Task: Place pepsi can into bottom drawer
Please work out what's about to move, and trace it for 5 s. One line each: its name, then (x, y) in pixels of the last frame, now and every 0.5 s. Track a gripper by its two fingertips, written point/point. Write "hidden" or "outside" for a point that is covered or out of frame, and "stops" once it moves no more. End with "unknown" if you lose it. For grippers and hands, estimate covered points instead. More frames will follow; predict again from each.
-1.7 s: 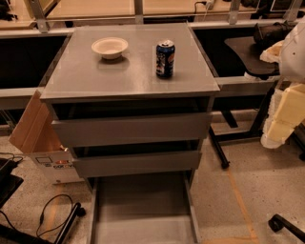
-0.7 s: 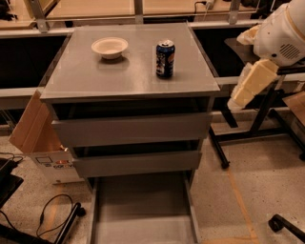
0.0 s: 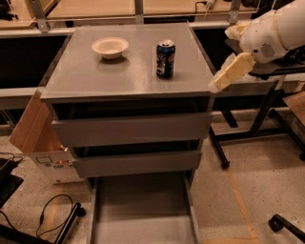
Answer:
blue pepsi can: (165, 59) (165, 59) (165, 59) (165, 59) (165, 59) (164, 59) (160, 60) (156, 60) (155, 60) (148, 58) (147, 71)
robot gripper: (212, 88)/(226, 31) (201, 86)/(218, 37) (191, 83)/(210, 39) (181, 80)/(201, 39) (170, 77)/(190, 40) (160, 73)/(178, 42) (153, 67)/(165, 47) (148, 63)/(156, 50) (147, 63)/(155, 50) (140, 62)/(149, 47) (138, 76)/(147, 58)

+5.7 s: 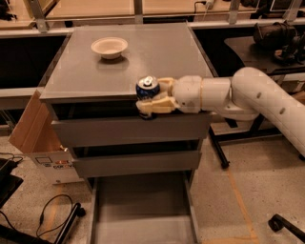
blue pepsi can: (148, 98) (155, 116) (152, 135) (149, 163) (146, 182) (141, 184) (133, 187) (127, 192) (123, 195) (123, 196) (119, 202)
robot gripper: (138, 105)/(148, 84) (145, 124)/(155, 102) (144, 144)/(152, 122) (141, 174)/(149, 152) (139, 193)/(146, 171) (134, 193)/(142, 173) (127, 195)/(134, 176) (122, 199)/(127, 181) (118, 202)/(123, 184) (118, 203)/(124, 186) (115, 208)/(120, 192)

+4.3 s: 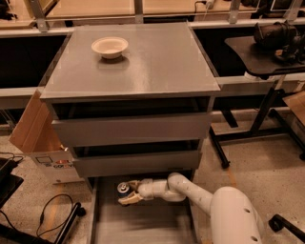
blue pepsi can: (124, 194) (120, 200) (119, 204) (119, 208) stops
robot gripper: (120, 201)/(125, 183) (116, 206)/(121, 190) (115, 211)/(120, 194) (115, 215)/(119, 198) (116, 217)/(119, 199) (115, 217)/(119, 200) (114, 216)/(118, 199) (117, 222)/(118, 194) (123, 224)/(124, 188) (128, 220)/(132, 184) (140, 211)/(147, 177)

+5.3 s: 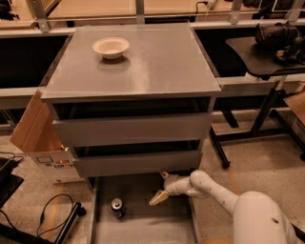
robot gripper: (151, 204)/(160, 171) (148, 195)/(155, 173) (148, 188)/(150, 180) (155, 195)/(156, 192) (160, 197)/(160, 195) (163, 197)/(164, 194) (167, 196)/(168, 194) (178, 195)/(178, 193) (188, 193)/(189, 192) (197, 197)/(198, 195) (202, 200)/(203, 198)

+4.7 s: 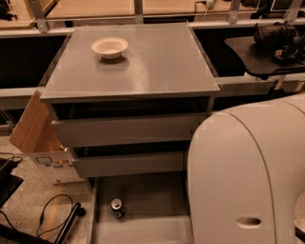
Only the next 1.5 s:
robot gripper: (198, 197)/(199, 195) (203, 202)/(204, 200) (212, 205)/(213, 203) (222, 207)/(223, 205)

